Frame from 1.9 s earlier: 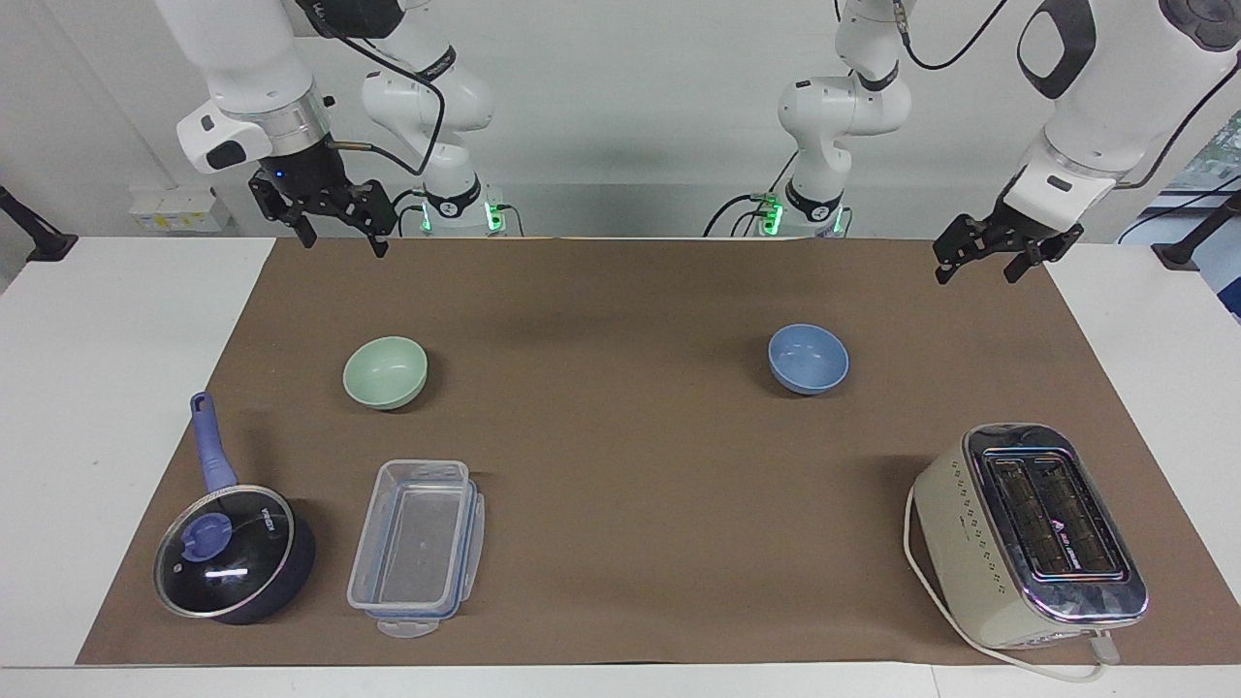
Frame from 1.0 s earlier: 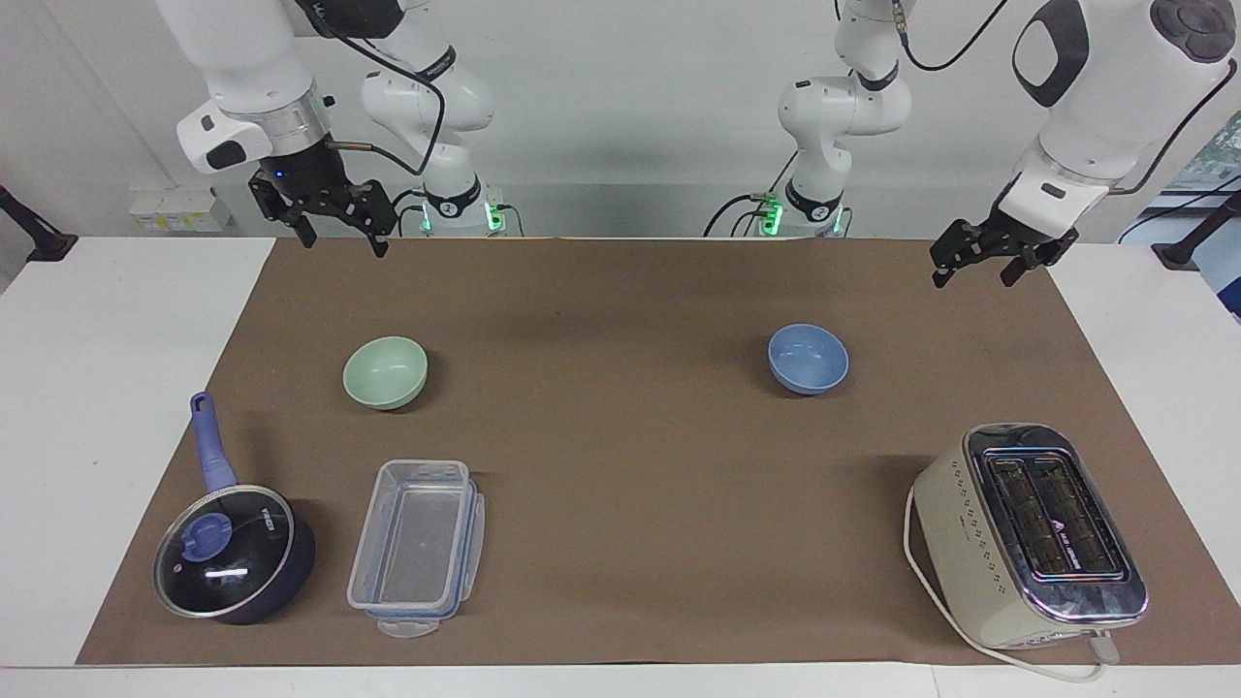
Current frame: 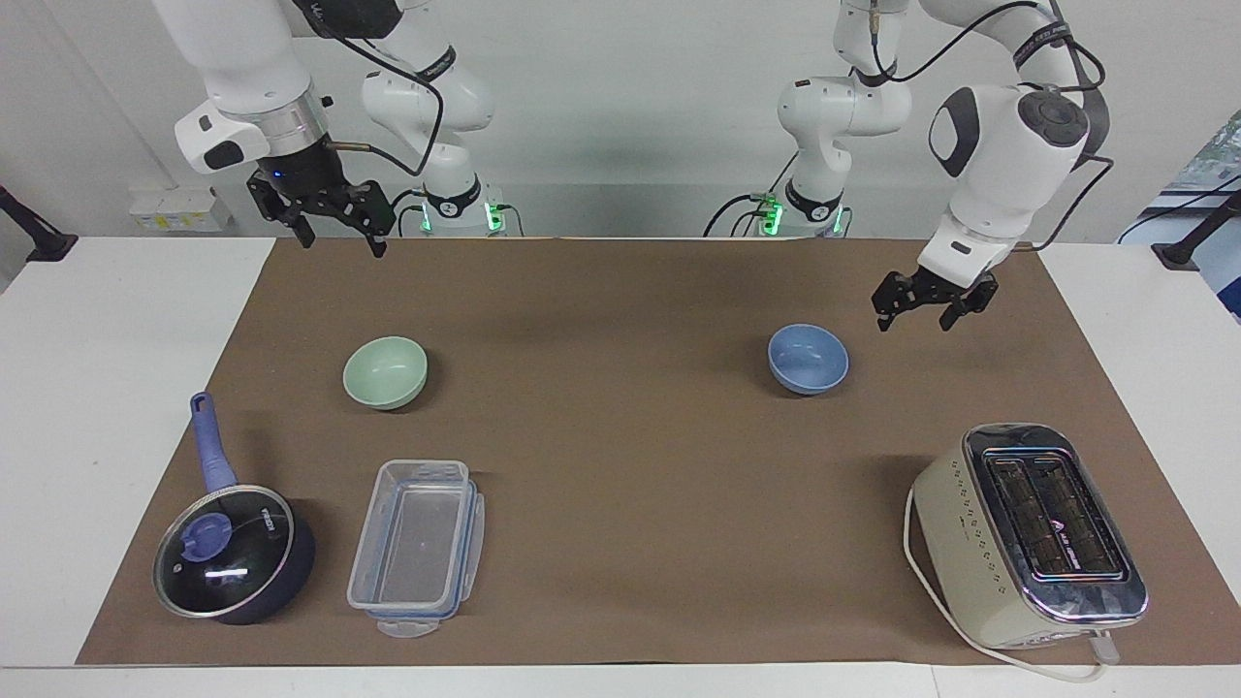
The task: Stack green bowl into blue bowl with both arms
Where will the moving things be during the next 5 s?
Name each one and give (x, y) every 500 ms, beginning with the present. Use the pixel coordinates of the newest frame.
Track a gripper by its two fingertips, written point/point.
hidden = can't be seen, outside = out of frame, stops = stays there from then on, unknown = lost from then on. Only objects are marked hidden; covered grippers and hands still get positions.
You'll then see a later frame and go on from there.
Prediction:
blue bowl: (809, 359) (809, 359) (809, 359) (809, 359) (799, 357) (800, 358) (745, 333) (682, 311) (634, 305) (620, 319) (615, 322)
robot's left gripper: (886, 327)/(944, 325) (863, 346)/(917, 344) (825, 360)/(876, 361) (807, 361)/(851, 363) (826, 367)/(832, 368) (836, 367)/(839, 367) (780, 341)/(784, 341) (709, 318)/(712, 319) (660, 319)/(663, 319) (641, 339)/(646, 341) (635, 339)/(677, 346)
robot's right gripper: (312, 242)/(378, 251) (311, 242)/(378, 251) (309, 242)/(375, 251) (309, 242)/(375, 251) (308, 242)/(374, 251) (304, 242)/(370, 252) (297, 242)/(362, 253) (297, 242)/(363, 253) (297, 242)/(363, 253) (292, 246)/(358, 256) (285, 281)/(350, 287)

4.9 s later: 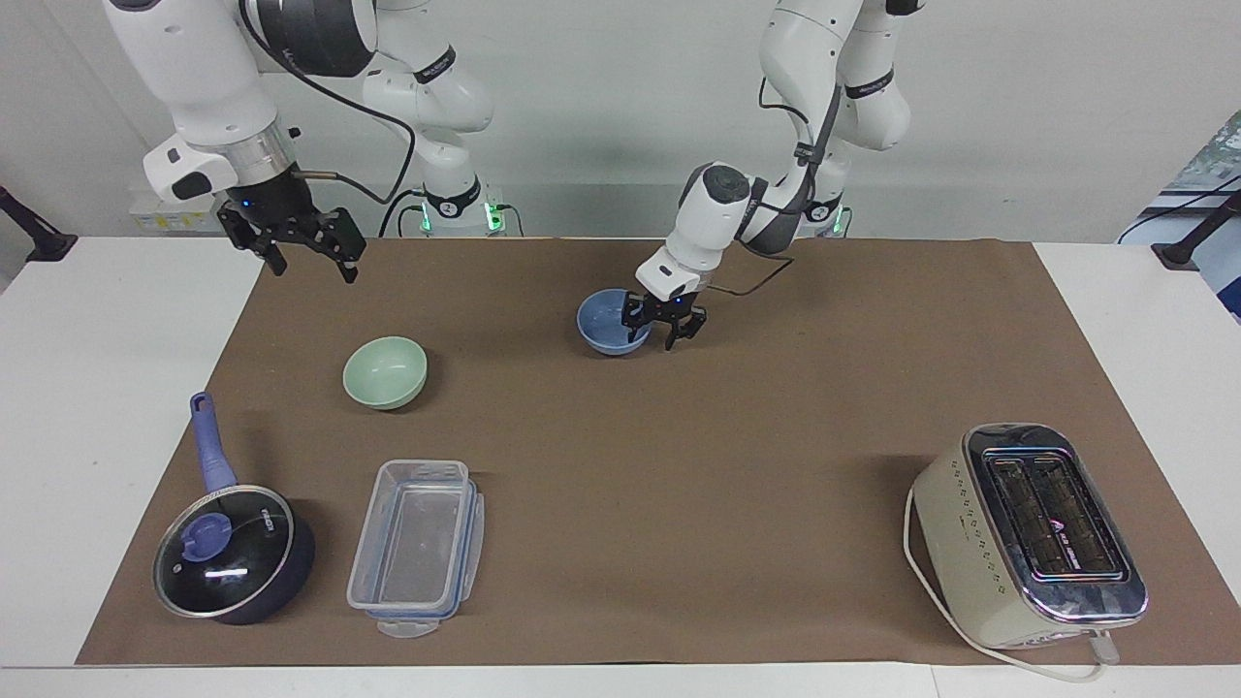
green bowl: (386, 372) (386, 372) (386, 372) (386, 372) (386, 372) (387, 372) (406, 364) (483, 336) (586, 315) (614, 305) (620, 304)
robot's left gripper: (631, 343)/(662, 349) (672, 343)/(720, 347) (773, 359)/(825, 360) (884, 335)/(940, 339) (943, 302)/(1005, 302) (956, 279)/(1020, 278) stops
robot's right gripper: (284, 268)/(350, 276) (284, 315)/(345, 317) (313, 361)/(367, 360) (321, 381)/(373, 378) (323, 380)/(375, 376) (337, 381)/(362, 378) (357, 371)/(359, 371) (444, 344)/(446, 343) (557, 320)/(560, 319) (575, 312)/(577, 312) (584, 308)/(586, 307)

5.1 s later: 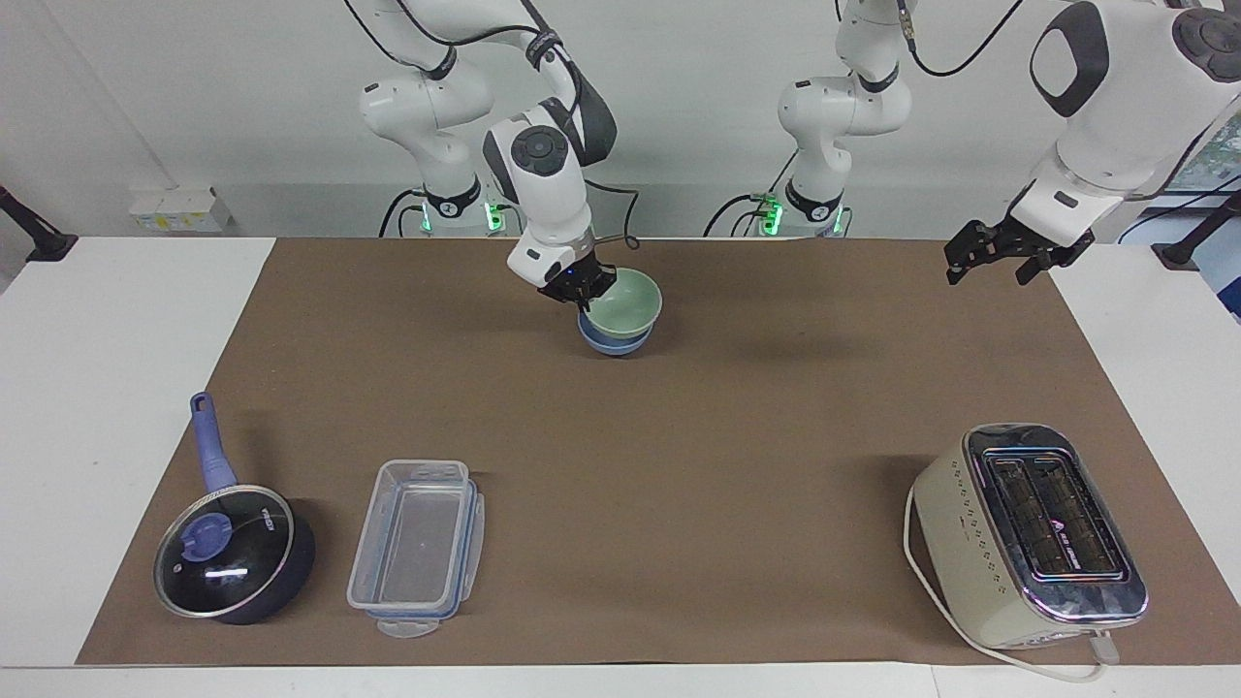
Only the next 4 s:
robot's right gripper: (583, 309)/(585, 309) (580, 313)/(582, 313) (574, 314)/(586, 312) (564, 317)/(598, 313) (463, 320)/(520, 317) (360, 287)/(425, 288) (312, 238)/(382, 245) (326, 250)/(394, 259) (329, 246)/(396, 256)

